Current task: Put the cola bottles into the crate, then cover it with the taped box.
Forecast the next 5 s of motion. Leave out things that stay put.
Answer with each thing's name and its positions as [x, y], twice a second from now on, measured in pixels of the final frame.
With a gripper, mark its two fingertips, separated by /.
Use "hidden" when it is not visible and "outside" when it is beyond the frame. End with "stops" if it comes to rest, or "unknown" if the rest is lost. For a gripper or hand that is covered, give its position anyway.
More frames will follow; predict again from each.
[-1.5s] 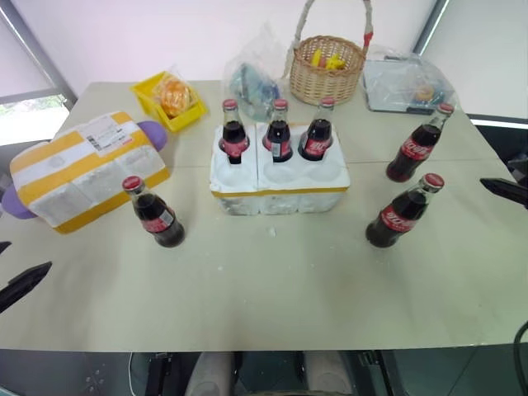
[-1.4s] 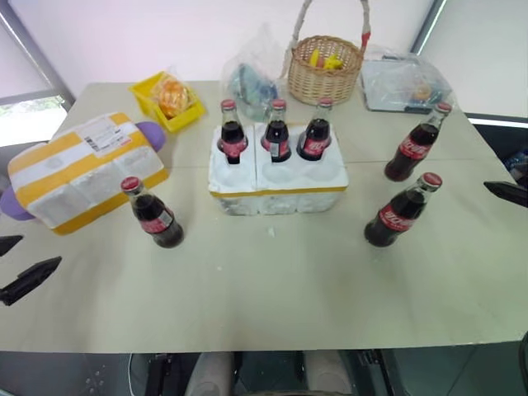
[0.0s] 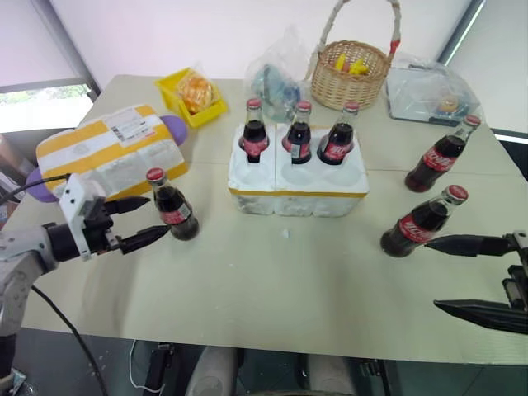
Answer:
glass cola bottle: [174, 207] [174, 207] [171, 210] [192, 124] [242, 130] [257, 150] [257, 158] [255, 159] stops
glass cola bottle: [439, 157] [439, 157] [439, 157] [450, 161] [450, 161] [449, 160] [445, 158] [441, 159] stops
left gripper: [171, 227]/[151, 200] [194, 215]/[172, 191] [195, 215]/[177, 195] [222, 138]/[204, 114] [267, 142]/[251, 118] [274, 167]/[261, 138] [251, 178]/[243, 146] [219, 205]/[219, 166] [223, 206]/[221, 167] [227, 207]/[223, 167] [229, 205]/[224, 166]
right gripper: [433, 302]/[424, 243] [431, 305]/[422, 245] [435, 302]/[426, 241] [432, 291]/[429, 234] [433, 297]/[435, 240] [436, 295]/[439, 238] [442, 281]/[449, 227] [449, 255]/[463, 219] [430, 249]/[448, 221] [412, 243]/[433, 222] [396, 229]/[422, 211]

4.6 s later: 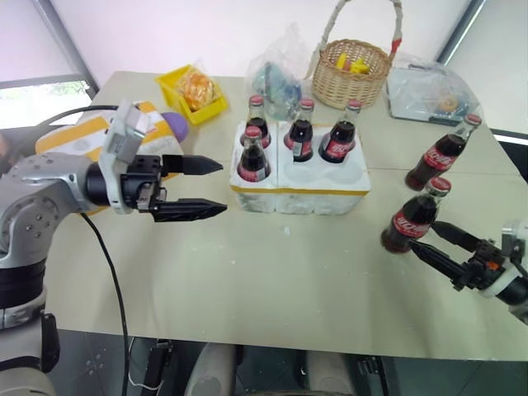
glass cola bottle: [252, 158] [252, 158] [252, 158] [244, 158] [243, 157] stops
glass cola bottle: [413, 218] [416, 219] [419, 213] [431, 161] [356, 137] [303, 133] [292, 152] stops
glass cola bottle: [440, 157] [440, 157] [440, 155] [431, 148] [432, 148] [432, 148] [430, 148] [431, 148] [428, 148] stops
white foam box with yellow tape: [110, 158] [110, 158] [109, 158] [99, 160] [97, 160] [96, 160] stops
left gripper: [228, 207]/[224, 167] [230, 204]/[224, 165] [230, 201]/[223, 162] [225, 205]/[219, 166] [223, 208]/[211, 168] [222, 208]/[207, 168] [225, 202]/[210, 162] [232, 196]/[219, 155] [241, 194]/[230, 152] stops
right gripper: [408, 242]/[430, 223] [393, 226]/[418, 209] [382, 209]/[402, 197] [387, 163]/[407, 148] [316, 145]/[336, 131] [270, 148]/[288, 132] [265, 172]/[281, 148] [298, 183]/[314, 155] [370, 186]/[396, 166] [421, 167]/[458, 159] [403, 152]/[434, 142]

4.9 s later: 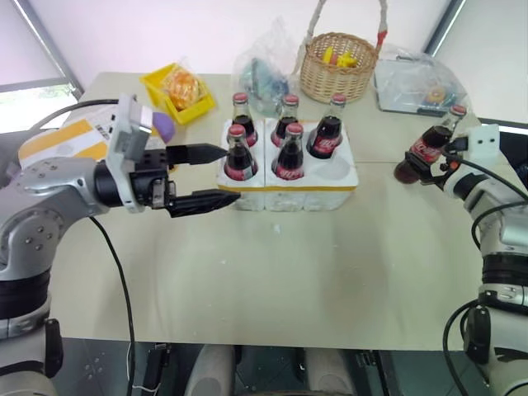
glass cola bottle: [427, 148] [421, 144] [408, 133] [369, 115] [333, 148] [329, 152] stops
white foam box with yellow tape: [94, 161] [91, 161] [89, 162] [90, 162] [90, 162] [89, 163] [89, 163] [87, 163] [89, 161] [88, 158] [95, 114]
left gripper: [241, 195]/[229, 153] [239, 194]/[225, 151] [238, 193]/[224, 150] [240, 193]/[225, 150] [225, 194]/[207, 153] [149, 200]/[116, 166] [77, 210]/[37, 183] [54, 202]/[27, 178] [48, 197]/[28, 178] [43, 187]/[31, 175] [37, 140]/[27, 129]
right gripper: [405, 153]/[437, 144] [397, 147]/[425, 138] [383, 139]/[408, 129] [339, 131]/[362, 116] [317, 169]/[335, 145] [365, 169]/[378, 136] [383, 169]/[391, 132] [370, 162]/[376, 122] [372, 159]/[379, 120] [378, 159]/[386, 120] [386, 161]/[395, 124]

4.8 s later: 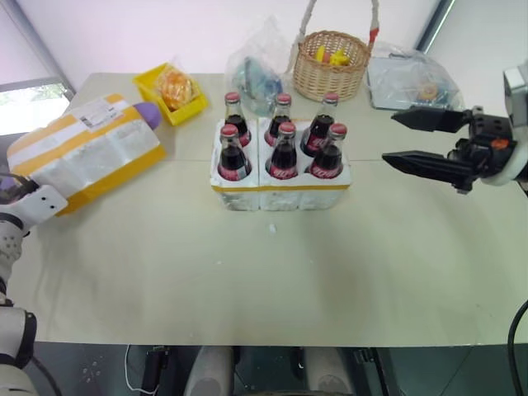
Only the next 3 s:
white foam box with yellow tape: [85, 153] [110, 56] [252, 12] [280, 104] [290, 116] [285, 126] [282, 130]
left gripper: [40, 186]/[30, 175] [34, 71]/[24, 59] [153, 18]/[147, 5] [196, 95]/[194, 84] [206, 114]/[204, 103] [190, 127]/[183, 107] [161, 150]/[148, 126]
right gripper: [381, 156]/[390, 117] [392, 169]/[403, 134] [396, 172]/[408, 139] [389, 169]/[403, 139] [387, 168]/[400, 139] [392, 177]/[406, 146] [396, 185]/[409, 154]

